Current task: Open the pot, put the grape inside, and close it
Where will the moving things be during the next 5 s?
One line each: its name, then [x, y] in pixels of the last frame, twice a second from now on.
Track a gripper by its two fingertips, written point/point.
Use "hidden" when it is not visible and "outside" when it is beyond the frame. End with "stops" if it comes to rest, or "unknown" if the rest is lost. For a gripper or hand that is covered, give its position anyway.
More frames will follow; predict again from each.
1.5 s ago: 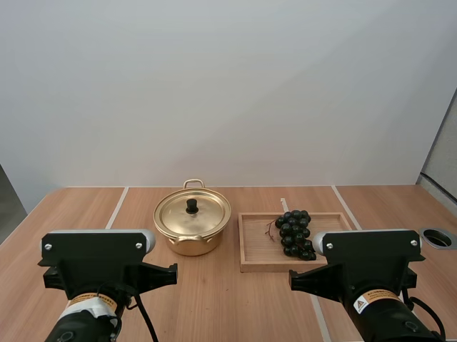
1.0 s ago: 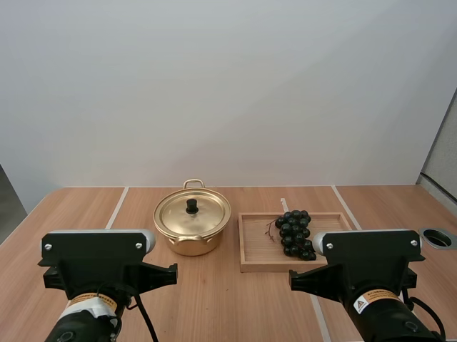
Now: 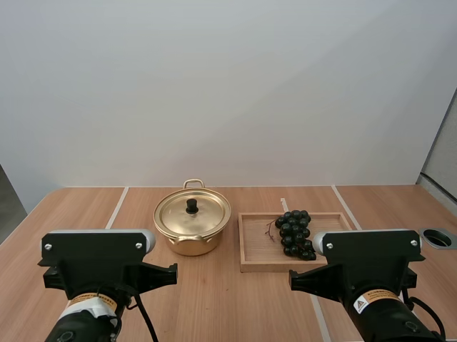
robot's left gripper: [130, 245]/[130, 245] [130, 245]/[130, 245] [130, 245]/[130, 245] [130, 245]/[130, 245] [130, 245]/[130, 245] [127, 231]/[127, 231] [93, 133]/[93, 133] [107, 111]/[107, 111] [126, 135]/[126, 135] [126, 129]/[126, 129] [117, 125]/[154, 149]
robot's right gripper: [333, 254]/[333, 254] [333, 254]/[333, 254] [333, 254]/[333, 254] [333, 254]/[333, 254] [333, 254]/[333, 254] [340, 219]/[340, 219] [358, 148]/[358, 148] [344, 125]/[344, 125] [328, 130]/[328, 130] [320, 138]/[320, 138] [300, 142]/[331, 132]

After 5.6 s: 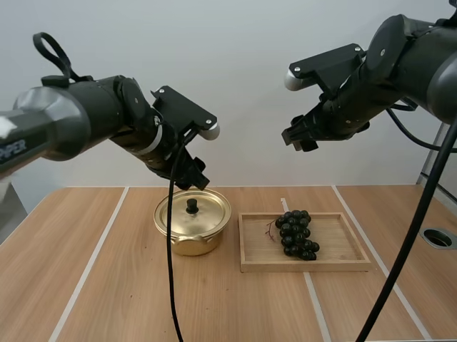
gold pot lid with black knob: [192, 212] [192, 212] [192, 212] [192, 212] [191, 205] [189, 187] [184, 146] [178, 115] [174, 100] stops
robot's left gripper: [171, 160]/[198, 181] [179, 177]/[205, 192] [182, 191]/[206, 205] [183, 198]/[207, 211] [192, 202]/[201, 207] [192, 173]/[201, 178] [184, 127]/[195, 133] [176, 94]/[188, 102] [172, 84]/[185, 93] stops
robot's right gripper: [297, 143]/[333, 131] [297, 144]/[332, 132] [297, 146]/[332, 134] [297, 149]/[332, 136] [297, 149]/[332, 137] [296, 154]/[332, 142] [295, 193]/[329, 181] [291, 214]/[323, 206] [287, 242]/[317, 237] [283, 248]/[311, 244] [286, 248]/[303, 246]

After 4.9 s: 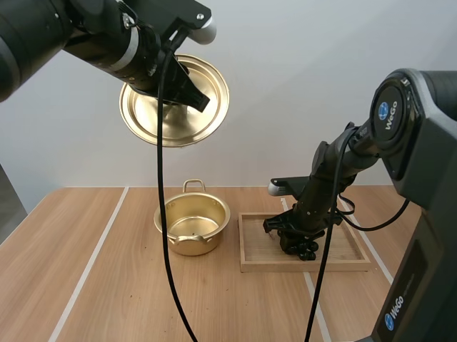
gold pot lid with black knob: [174, 100] [171, 81] [165, 47] [162, 30] [161, 25] stops
bunch of dark grapes: [296, 235] [300, 213] [284, 184] [246, 183] [212, 185] [203, 200] [194, 207] [189, 215] [185, 221] [183, 220] [181, 218]
robot's left gripper: [172, 84]/[185, 93] [170, 73]/[183, 82] [155, 5]/[173, 16] outside/[171, 4] outside/[172, 8] stops
robot's right gripper: [286, 248]/[303, 246] [289, 221]/[306, 218] [278, 180]/[295, 178] [240, 183]/[256, 178] [201, 199]/[214, 193] [195, 214]/[209, 208] [186, 217]/[200, 212] [181, 233]/[194, 228] [184, 236]/[197, 231] [180, 236]/[200, 228] [176, 212]/[197, 203]

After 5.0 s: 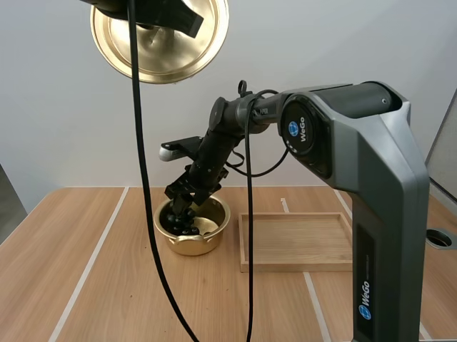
gold pot lid with black knob: [159, 26] [153, 3] [153, 3] [162, 34] [179, 96] [186, 146] [190, 176] [192, 194] [187, 200] [191, 209] [191, 211]
robot's left gripper: outside/[171, 9] outside outside outside/[169, 5] [177, 83]/[191, 89] [183, 135]/[195, 140] [190, 167]/[200, 170] [192, 184]/[202, 188] [188, 189]/[198, 192] [192, 201]/[201, 204] [191, 203]/[201, 205]
robot's right gripper: [176, 212]/[197, 203] [187, 188]/[208, 176] [237, 147]/[261, 137] [310, 128]/[313, 127] [326, 116]/[326, 116] [326, 121]/[326, 121] [327, 124]/[327, 124] [328, 123]/[328, 123] stops

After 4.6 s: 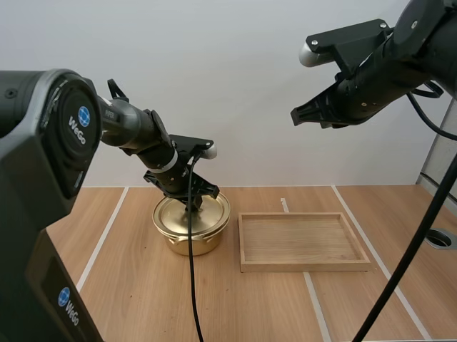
robot's left gripper: [192, 203]/[201, 205] [191, 203]/[201, 205] [188, 203]/[202, 207] [182, 200]/[208, 208] [180, 138]/[209, 148] [182, 84]/[187, 86] [176, 55]/[176, 55] [117, 41]/[117, 41] [119, 137]/[120, 137] [125, 209]/[126, 209] [140, 240]/[140, 240]
robot's right gripper: [326, 120]/[326, 120] [325, 120]/[325, 120] [325, 120]/[325, 120] [325, 120]/[325, 120] [325, 120]/[325, 120] [325, 120]/[325, 120] [292, 115]/[292, 115] [288, 104]/[288, 104] [289, 155]/[289, 155] [287, 191]/[287, 191] [287, 196]/[287, 195]

